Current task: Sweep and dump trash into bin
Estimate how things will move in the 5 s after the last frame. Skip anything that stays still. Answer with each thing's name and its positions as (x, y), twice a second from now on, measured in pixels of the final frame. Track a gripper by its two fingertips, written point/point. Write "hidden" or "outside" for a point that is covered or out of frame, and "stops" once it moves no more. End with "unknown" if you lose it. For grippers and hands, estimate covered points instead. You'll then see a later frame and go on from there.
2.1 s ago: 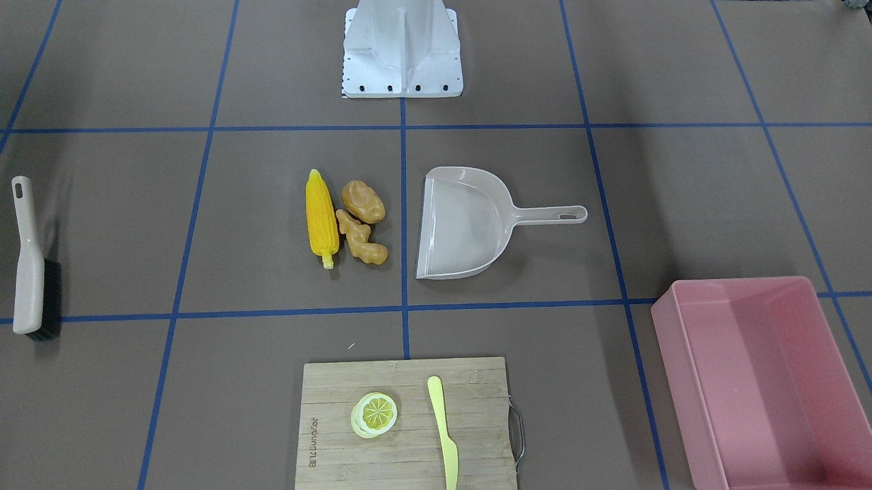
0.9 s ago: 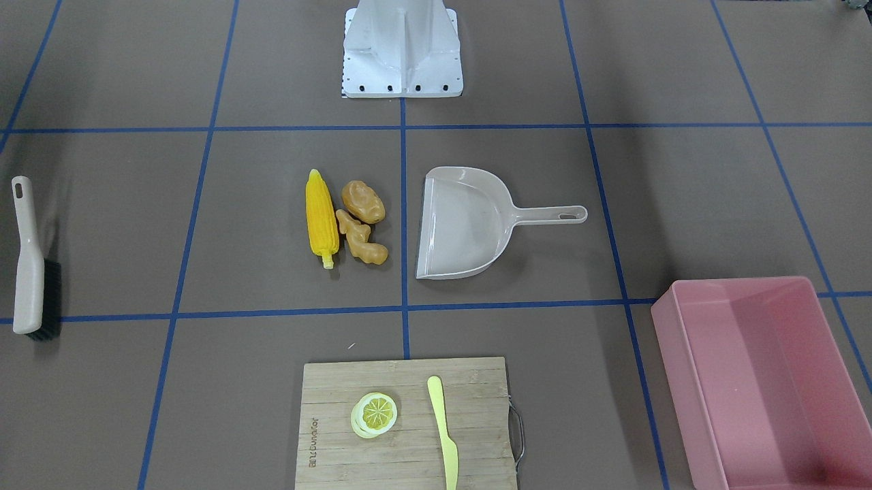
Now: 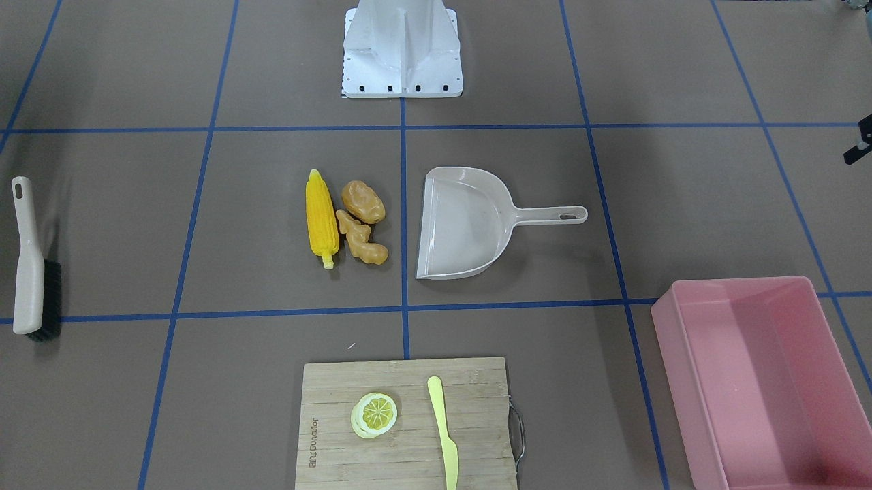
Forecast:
robot's left gripper: outside/(844, 163) (810, 216)/(762, 176) (702, 222)/(668, 173) (621, 219)/(598, 168) (580, 198)/(562, 148) (569, 188)/(552, 136) (575, 216)/(564, 167) (559, 234)/(552, 189) (541, 247)/(538, 205) (532, 249)/(528, 208) (517, 246)/(514, 205)
robot's right gripper: outside outside outside outside (1, 173)/outside (27, 185)/outside (51, 188)/(1, 195) (57, 187)/(9, 197) (50, 189)/(17, 196) (39, 193)/(15, 197) (37, 190)/(21, 193)

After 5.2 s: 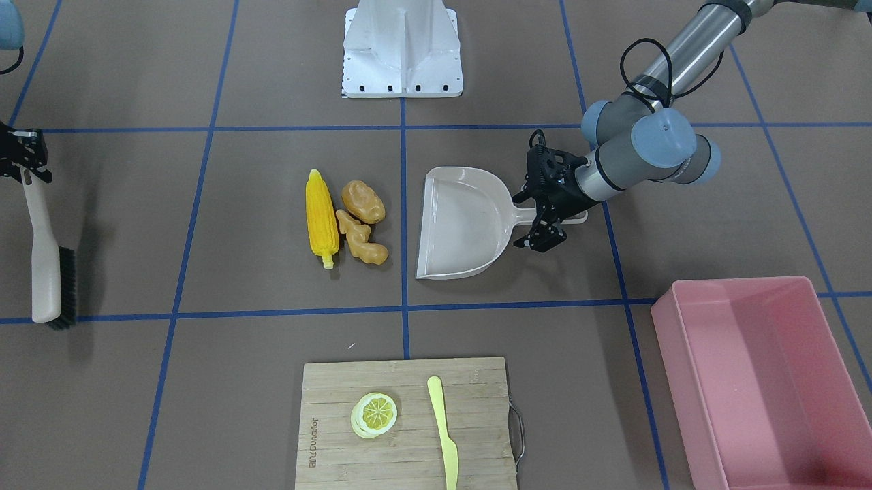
white brush with black bristles: (48, 257) (130, 225) (212, 194) (287, 165) (316, 159) (344, 154) (368, 150) (386, 147) (374, 147) (349, 174) (335, 199)
yellow corn cob: (322, 218) (322, 218) (322, 218) (325, 218) (347, 220) (370, 221) (388, 223) (403, 226) (402, 222) stops
brown potato: (362, 201) (362, 201) (362, 201) (365, 201) (385, 200) (405, 198) (433, 198) (468, 199) (484, 200) stops
tan ginger root: (361, 240) (361, 240) (361, 240) (363, 240) (378, 246) (393, 251) (403, 255) (410, 259) stops
robot's right gripper: (46, 182)/(31, 185) (154, 138)/(140, 142) (247, 110)/(234, 112) (293, 100)/(279, 101) (307, 93)/(294, 94) (345, 95)/(332, 96) (373, 93)/(359, 96) (392, 88)/(378, 90) (378, 80)/(364, 82) (336, 98)/(321, 100) (329, 129)/(315, 131)

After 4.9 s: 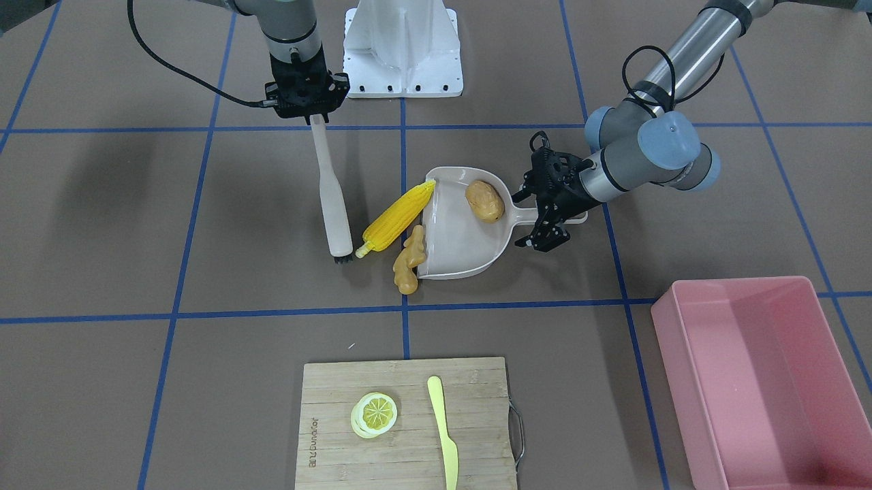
white brush with black bristles: (331, 195) (348, 212) (364, 230) (378, 243) (374, 227) (370, 211) (364, 193) (356, 173) (356, 149) (386, 146) (390, 151)
yellow corn cob: (398, 218) (396, 217) (394, 216) (393, 215) (401, 212) (409, 210) (414, 208) (412, 209) (410, 210) (438, 207) (452, 207)
tan ginger root: (410, 260) (412, 260) (414, 260) (417, 260) (425, 261) (433, 262) stops
robot's right gripper: (327, 123)/(313, 125) (337, 147)/(323, 150) (344, 166)/(330, 169) (359, 178)/(345, 183) (381, 157)/(368, 162) (367, 137)/(354, 142) (342, 127)/(328, 132) (335, 112)/(321, 116) (339, 81)/(325, 84) (362, 73)/(349, 76) (392, 83)/(379, 86)

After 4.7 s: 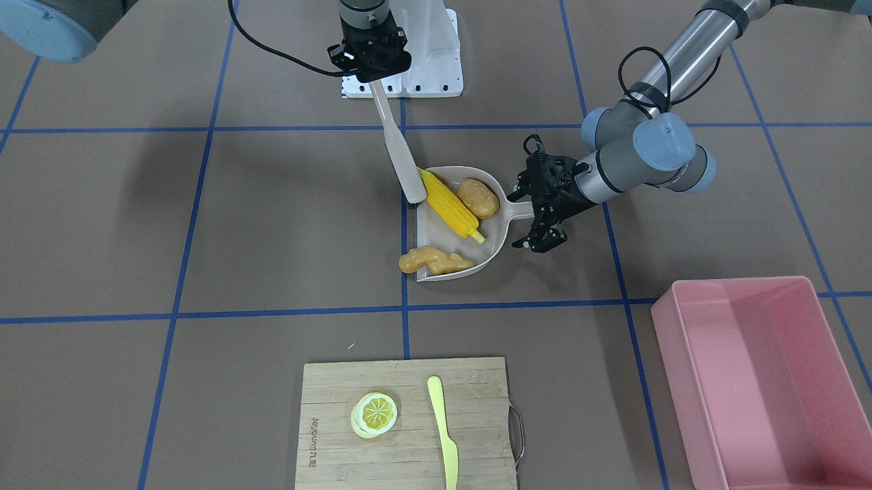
white brush with black bristles: (399, 144) (382, 158) (365, 171) (353, 184) (370, 197) (388, 209) (380, 210) (367, 208) (320, 211) (178, 228) hidden
tan ginger root: (435, 261) (435, 261) (435, 261) (435, 261) (442, 259) (449, 256) (451, 253) (452, 249) (452, 246) (449, 246) (445, 250)
robot's right gripper: (379, 78)/(366, 81) (395, 85)/(381, 89) (367, 85)/(353, 89) (333, 107)/(318, 111) (350, 144)/(335, 147) (368, 139)/(354, 143) (392, 122)/(378, 126) (392, 123)/(378, 127) (306, 122)/(290, 126) (180, 135)/(161, 137) (47, 155)/(27, 155)

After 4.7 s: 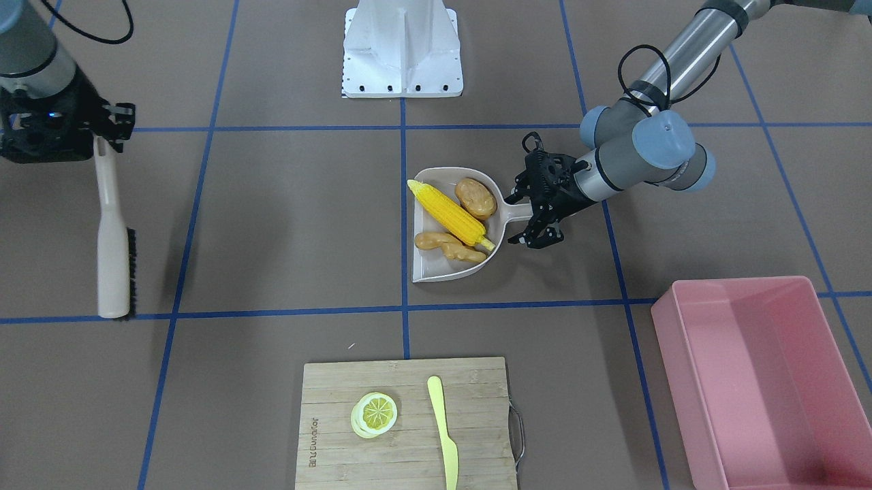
white brush with black bristles: (113, 235) hidden hidden hidden (15, 226) (17, 224) (19, 222) (12, 220) stops
white dustpan: (469, 223) (468, 226) (467, 230) (466, 231) (466, 230) (467, 219) (467, 203) (502, 214) (538, 225) (641, 244) (776, 267)
yellow corn cob: (450, 215) (448, 221) (445, 228) (444, 231) (442, 231) (443, 218) (444, 198) (481, 205) (519, 213) (624, 233) (760, 259)
brown potato: (476, 197) (475, 202) (474, 207) (474, 209) (473, 208) (475, 197) (478, 181) (508, 182) (539, 183) (631, 200) (749, 222)
tan ginger root: (448, 246) (442, 253) (437, 259) (433, 262) (431, 262) (429, 249) (427, 232) (471, 248) (517, 265) (638, 287) (793, 310)
robot's left gripper: (508, 242)/(503, 207) (507, 238)/(502, 211) (505, 233)/(503, 218) (507, 234)/(504, 219) (506, 234)/(503, 218) (502, 228)/(500, 212) (513, 211)/(510, 195) (553, 215)/(546, 197) (575, 206)/(565, 187) (689, 226)/(673, 208) (797, 224)/(777, 211)
robot's right gripper: (122, 149)/(103, 149) (8, 149)/outside outside (1, 141)/outside (23, 146)/(7, 146) (27, 146)/(12, 147) (31, 143)/(16, 144) (17, 141)/(2, 141) (13, 143)/outside (19, 146)/(5, 145) (24, 146)/(9, 146)

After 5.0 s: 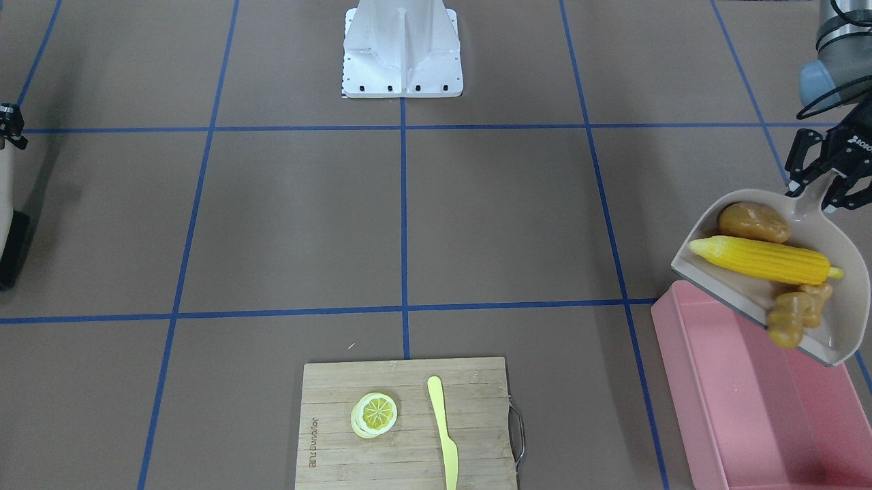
white dustpan: (781, 268) (770, 252) (760, 235) (749, 218) (739, 202) (729, 186) (708, 177) (656, 189) (611, 196) (572, 199) (535, 199)
yellow corn cob: (764, 260) (760, 281) (755, 302) (749, 320) (734, 323) (719, 326) (708, 328) stops
brown potato: (753, 223) (739, 272) (724, 321) (712, 366) (719, 388) (725, 410) (730, 426) stops
tan ginger root: (798, 310) (789, 329) (780, 347) (772, 363) stops
robot's left gripper: (797, 223)/(778, 210) (807, 215)/(790, 205) (783, 183)/(772, 175) (771, 171)/(763, 164) (765, 154)/(756, 145) (756, 128)/(747, 115) (755, 126)/(745, 109) (720, 164)/(706, 145) (652, 180)/(642, 162) (626, 202)/(622, 187) (576, 216)/(573, 200)
robot's right gripper: (24, 146)/(9, 146) (27, 146)/(6, 146) (36, 142)/outside (33, 140)/outside outside outside outside outside outside outside outside

